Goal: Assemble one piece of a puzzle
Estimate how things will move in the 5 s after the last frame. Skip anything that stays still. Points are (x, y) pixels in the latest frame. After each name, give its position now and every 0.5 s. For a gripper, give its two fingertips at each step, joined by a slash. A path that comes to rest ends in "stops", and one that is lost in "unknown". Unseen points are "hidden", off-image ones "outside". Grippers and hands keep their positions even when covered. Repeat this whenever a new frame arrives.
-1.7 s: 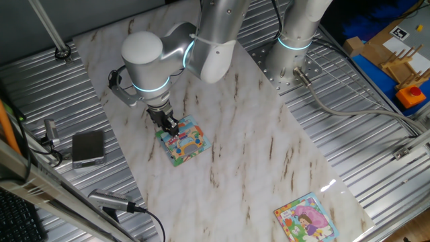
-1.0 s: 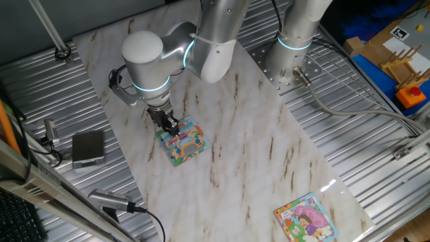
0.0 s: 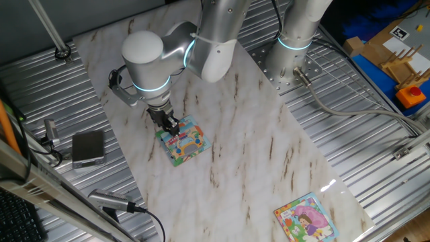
gripper: (173, 135)/(161, 126) (171, 136)/(159, 127) (170, 143)/(158, 134) (171, 146)/(159, 137) (173, 146)/(161, 136) (173, 146)/(162, 136) (173, 149)/(161, 139) stops

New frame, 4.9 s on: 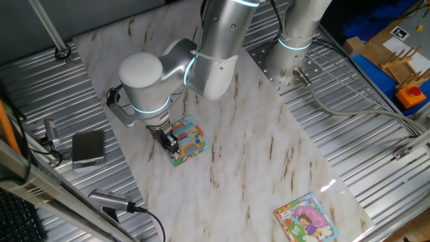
gripper: (172, 152)/(161, 142) (172, 152)/(161, 141) (172, 151)/(161, 140) (171, 145)/(160, 135) (171, 141)/(159, 131) (171, 138)/(159, 128) stops

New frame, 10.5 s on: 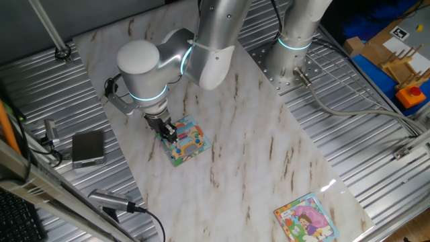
gripper: (170, 142)/(159, 132) (174, 140)/(163, 130) (173, 141)/(162, 131) (169, 142)/(158, 133) (167, 146)/(156, 136) (169, 144)/(157, 134) (170, 142)/(158, 132) (170, 143)/(158, 133) (160, 129)/(149, 122) (154, 121)/(145, 116) (154, 121)/(145, 116)

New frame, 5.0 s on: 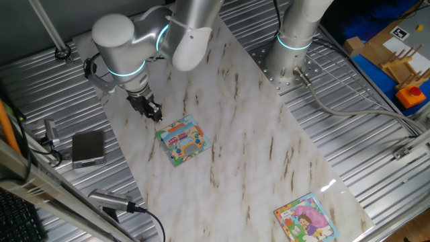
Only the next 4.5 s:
gripper: (154, 121)/(145, 116) (154, 121)/(145, 116) (154, 121)/(145, 115) (161, 128)/(150, 121) (162, 126)/(153, 120) (162, 126)/(153, 119) (161, 126)/(152, 120) (159, 118)/(151, 113) (154, 111)/(149, 108) (153, 111)/(149, 108)

